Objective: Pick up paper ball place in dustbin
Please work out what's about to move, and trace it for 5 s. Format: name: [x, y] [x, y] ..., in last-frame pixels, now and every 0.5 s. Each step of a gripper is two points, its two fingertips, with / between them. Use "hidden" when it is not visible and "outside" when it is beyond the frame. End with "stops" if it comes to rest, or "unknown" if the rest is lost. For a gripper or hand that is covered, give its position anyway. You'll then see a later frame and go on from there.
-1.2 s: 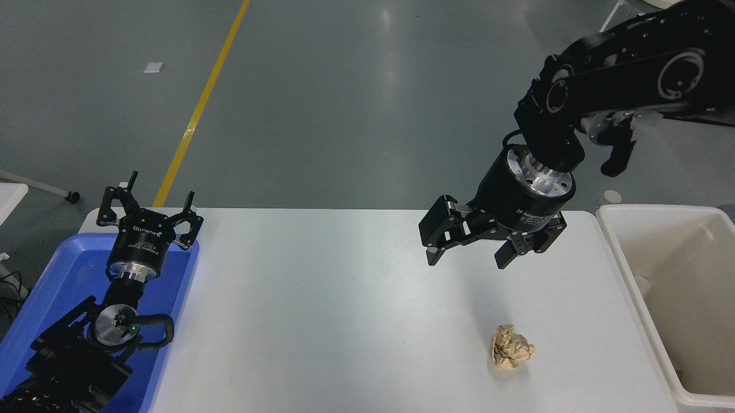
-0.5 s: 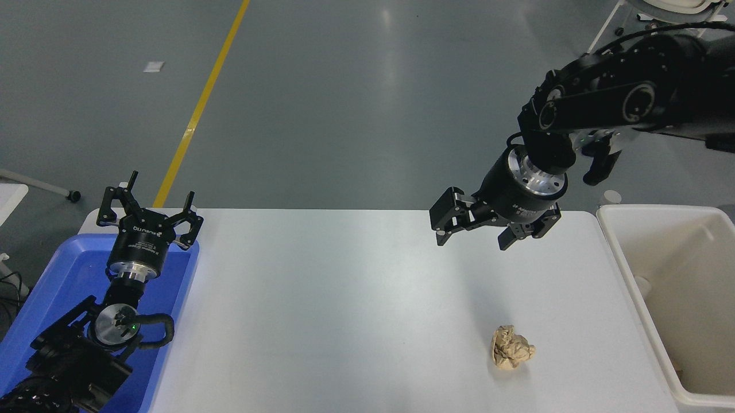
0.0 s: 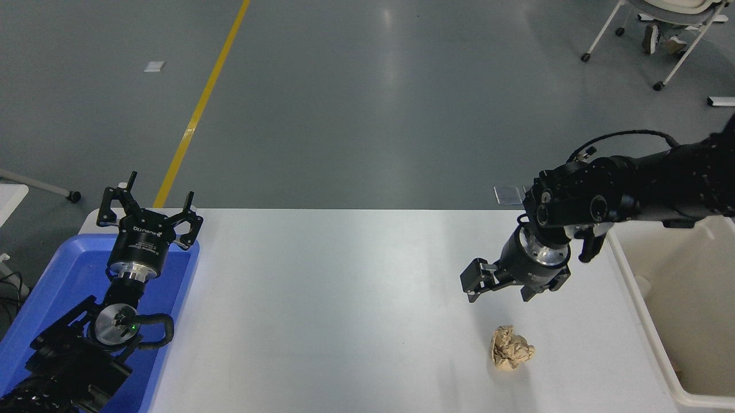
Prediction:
crumpled brown paper ball: [512, 348] [512, 348] [514, 352] [528, 311] [557, 243] [626, 211] [711, 211] [733, 240] [721, 302] [695, 312] hidden
robot's right gripper: [476, 299]/[526, 299] [504, 337]/[551, 336] [520, 352]/[520, 352] [524, 317]/[524, 317] [561, 232]/[561, 232] [588, 203]/[588, 203] [723, 207]/[723, 207] outside outside [702, 292]/outside [674, 260]/[724, 284]

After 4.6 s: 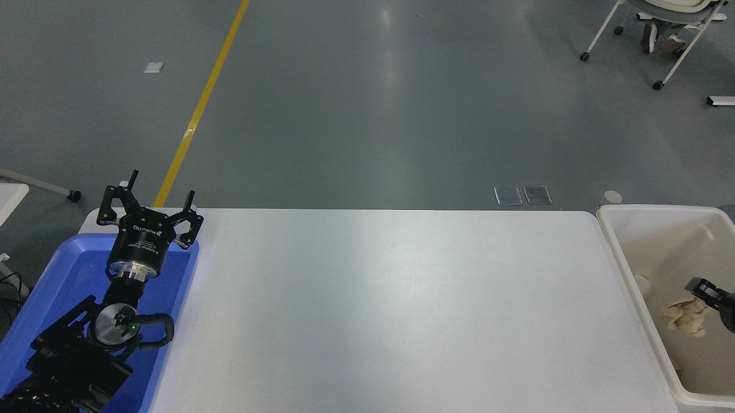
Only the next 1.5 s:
robot's right gripper: [698, 291]/outside [654, 247]/[704, 268] [557, 242]/[610, 255] [527, 245]/[589, 253]

